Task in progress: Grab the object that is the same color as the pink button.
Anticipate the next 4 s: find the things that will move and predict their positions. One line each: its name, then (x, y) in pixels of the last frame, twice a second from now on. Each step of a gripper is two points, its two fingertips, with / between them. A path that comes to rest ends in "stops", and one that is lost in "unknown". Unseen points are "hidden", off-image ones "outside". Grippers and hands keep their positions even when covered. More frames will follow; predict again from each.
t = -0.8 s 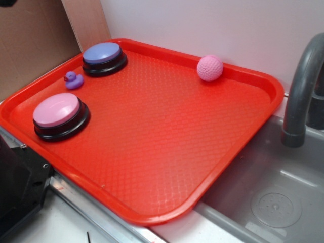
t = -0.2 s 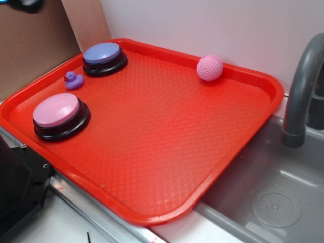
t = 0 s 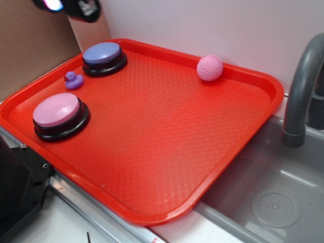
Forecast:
pink dimpled ball: (210, 68) (210, 68) (210, 68) (210, 68) hidden hidden (211, 70) (198, 69) (186, 68)
robot's right gripper: (68, 13)/(96, 20) (114, 31)/(146, 39) (118, 41)/(150, 50) (139, 71)/(170, 80) (170, 66)/(202, 75) (185, 69)/(216, 76) (197, 72)/(225, 81) (203, 73)/(222, 79) (156, 56)/(171, 59)

